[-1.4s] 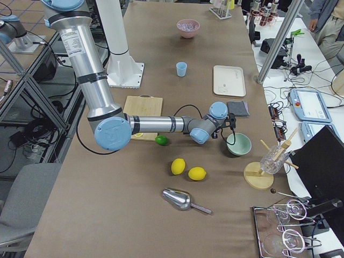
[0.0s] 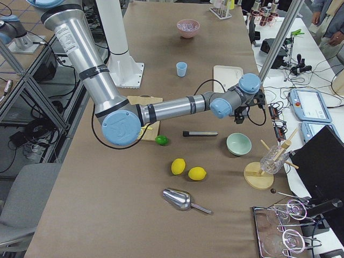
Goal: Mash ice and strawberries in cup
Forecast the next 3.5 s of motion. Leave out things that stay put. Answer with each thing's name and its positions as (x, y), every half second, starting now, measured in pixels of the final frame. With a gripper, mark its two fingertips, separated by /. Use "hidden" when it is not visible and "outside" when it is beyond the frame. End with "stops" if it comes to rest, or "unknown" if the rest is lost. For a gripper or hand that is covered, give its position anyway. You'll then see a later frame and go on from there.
robot's right gripper: (232, 106)/(235, 121) (243, 109)/(248, 126) (240, 121)/(244, 140) (232, 126)/(234, 145) (219, 132)/(222, 151) stops

